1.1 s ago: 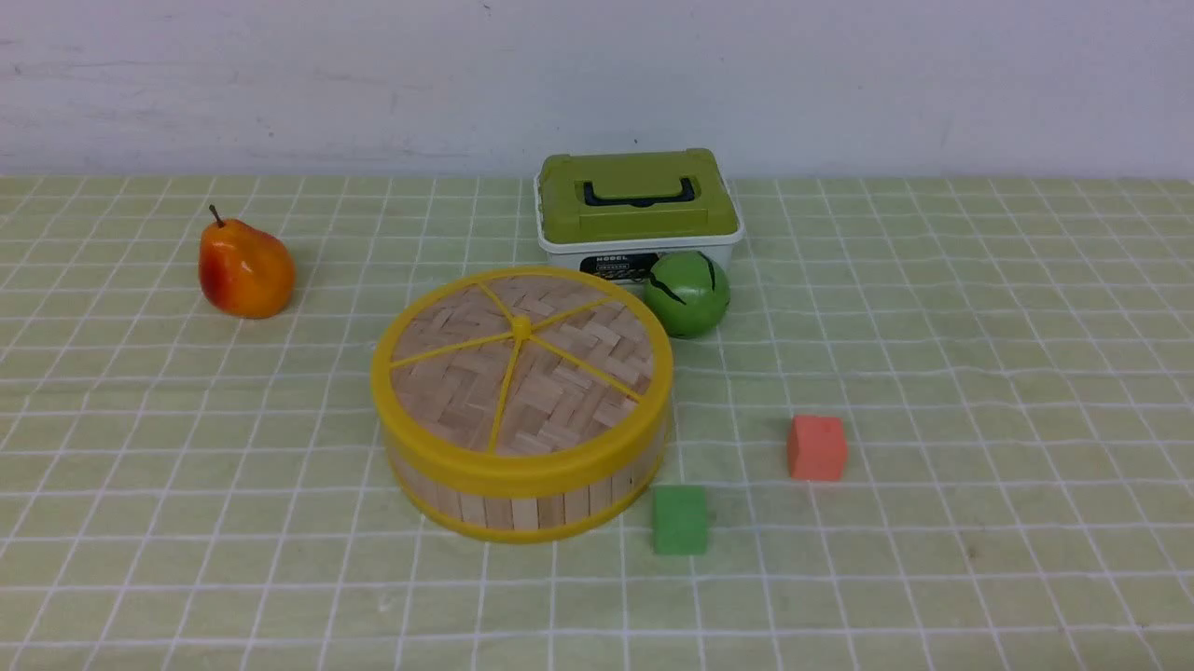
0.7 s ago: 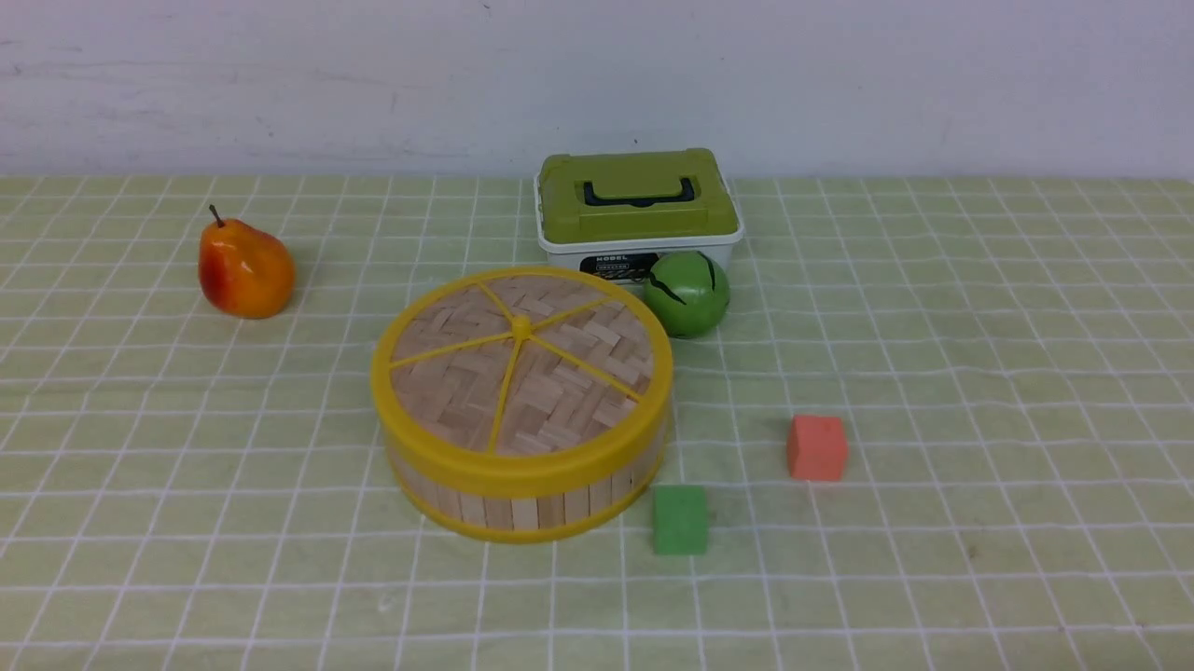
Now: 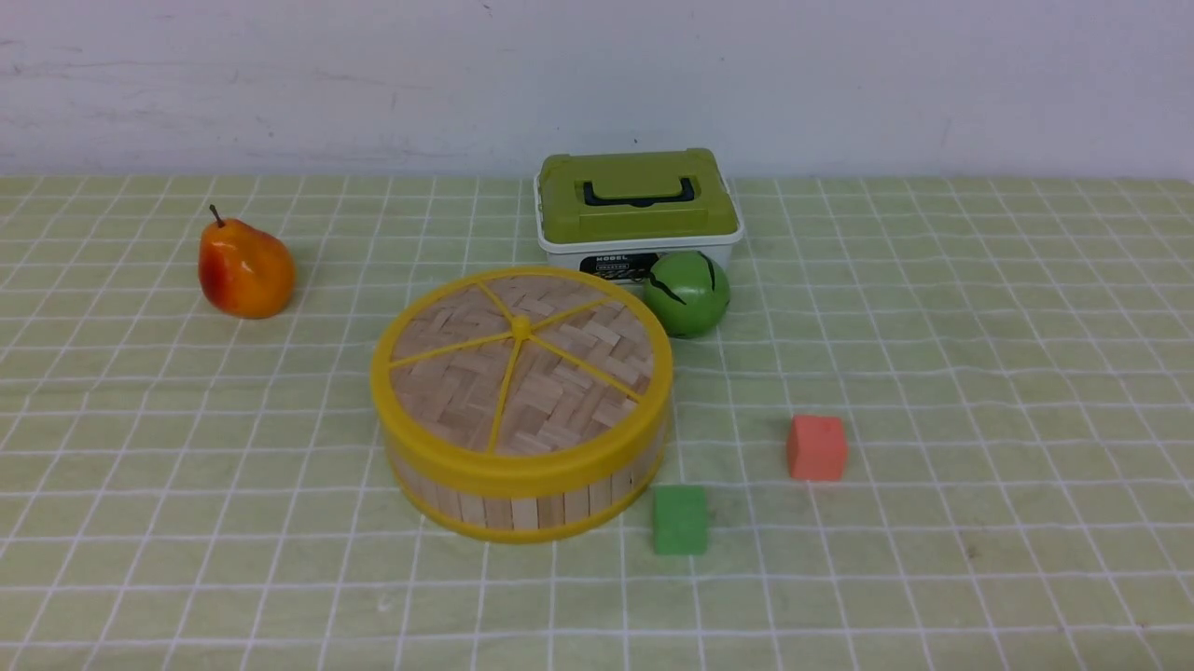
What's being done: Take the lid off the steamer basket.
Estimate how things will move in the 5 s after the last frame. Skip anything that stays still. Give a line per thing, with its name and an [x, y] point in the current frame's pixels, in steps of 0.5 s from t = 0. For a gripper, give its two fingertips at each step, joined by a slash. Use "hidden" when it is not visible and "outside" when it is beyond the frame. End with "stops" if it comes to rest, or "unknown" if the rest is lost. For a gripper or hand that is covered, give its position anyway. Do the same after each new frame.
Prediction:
yellow-rimmed woven bamboo steamer lid: [522, 371] [522, 371] [522, 371] [522, 371] [522, 371] [522, 371] [522, 371] [522, 371] [522, 371] [433, 291] [112, 343]
robot's left gripper: outside outside outside outside outside [303, 208]/[303, 208] [493, 274]/[525, 281] [495, 313]/[549, 327] [513, 323]/[529, 326] [437, 186]/[456, 191] [77, 305]/[99, 304]

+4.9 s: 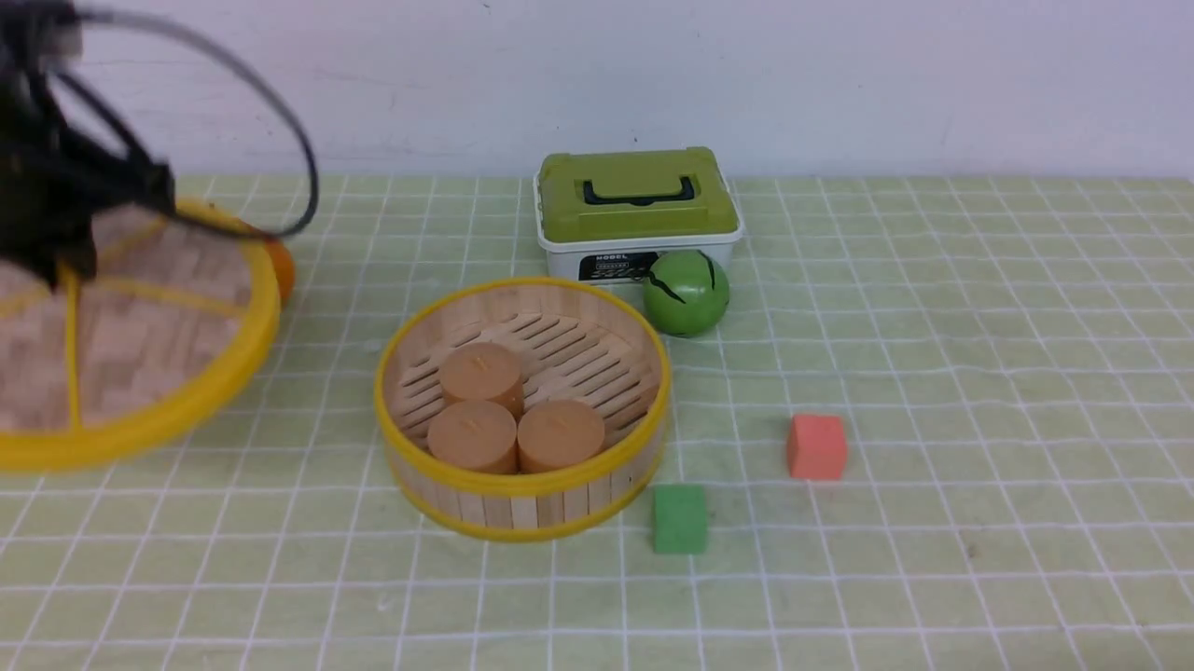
yellow-rimmed woven bamboo steamer lid: [99, 330] [196, 431] [204, 432] [212, 433] stops
robot's left gripper: [64, 264]/[87, 263] [178, 389]/[198, 386] [75, 145]/[115, 136] outside outside [13, 669]/[13, 669] outside stops

